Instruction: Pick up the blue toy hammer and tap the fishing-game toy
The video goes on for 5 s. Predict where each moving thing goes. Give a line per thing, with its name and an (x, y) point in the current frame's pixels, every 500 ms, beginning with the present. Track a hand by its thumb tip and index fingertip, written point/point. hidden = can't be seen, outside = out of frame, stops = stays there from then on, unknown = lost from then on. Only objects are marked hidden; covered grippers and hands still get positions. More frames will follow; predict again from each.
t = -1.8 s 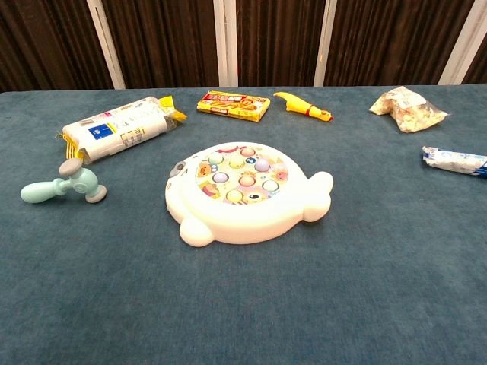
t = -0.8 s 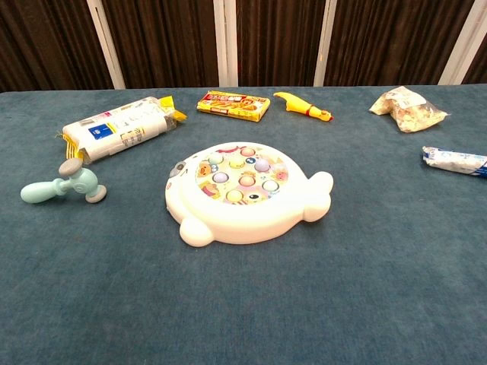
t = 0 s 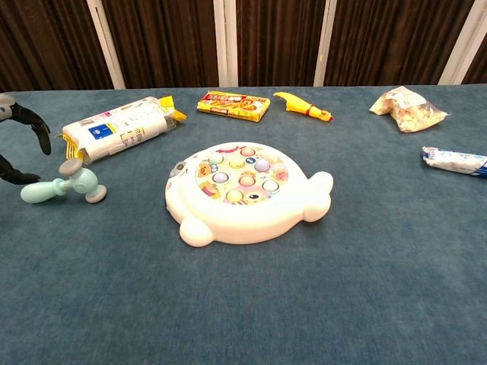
light blue toy hammer: (68, 185) (68, 185) (68, 185) (68, 185) (68, 185) (70, 182) (75, 167) (102, 139) (155, 112) (187, 114) (191, 129)
five-fingered robot hand: (40, 178)/(48, 154) (54, 182)/(59, 168) (62, 188)/(65, 167) (68, 191)/(70, 166) (70, 190)/(72, 167) (72, 186)/(72, 169) (79, 170)/(72, 162) (106, 143)/(98, 135) (160, 115)/(153, 107) (193, 116)/(187, 108) (197, 132)/(191, 123)

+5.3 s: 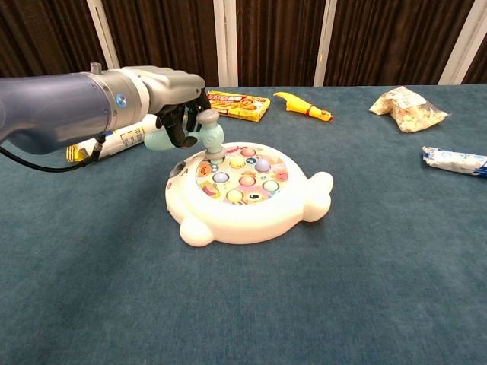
light blue toy hammer: (189, 137) (206, 123) (214, 138) (215, 141) (189, 121) (97, 157) (90, 186) (94, 205) (89, 208) stops
five-fingered robot hand: (196, 140)/(189, 131) (214, 125)/(208, 116) (221, 141)/(215, 132) (224, 144)/(217, 135) (194, 124)/(188, 115) (101, 161)/(97, 152) (95, 190)/(92, 181) (98, 208)/(94, 198) (91, 221)/(93, 199) (80, 227)/(97, 190) (68, 221)/(100, 160)

